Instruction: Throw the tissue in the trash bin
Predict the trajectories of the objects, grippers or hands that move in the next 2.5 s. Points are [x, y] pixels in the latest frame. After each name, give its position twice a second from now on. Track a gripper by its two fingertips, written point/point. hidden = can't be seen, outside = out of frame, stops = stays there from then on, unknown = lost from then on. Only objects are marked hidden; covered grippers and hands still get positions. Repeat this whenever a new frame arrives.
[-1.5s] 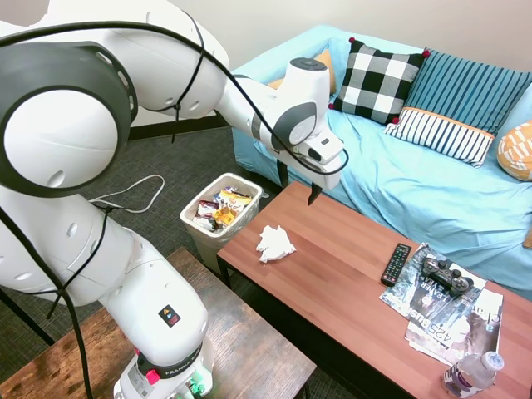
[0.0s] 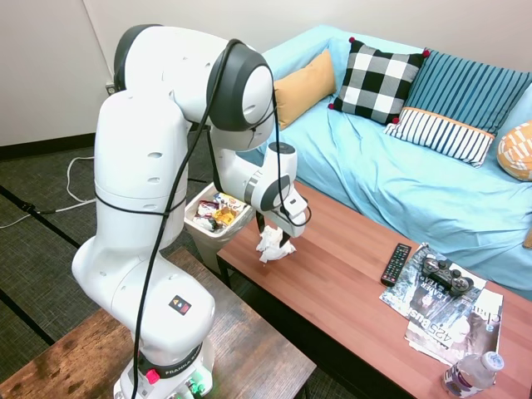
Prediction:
crumpled white tissue: [275, 244] [276, 245] [276, 246] [276, 242] [254, 222] [223, 199]
robot gripper: [261, 232]/[280, 247] [266, 237]/[281, 250] [271, 243]/[281, 253] [273, 235]/[279, 242] [250, 214]/[256, 219] [218, 190]/[224, 195]

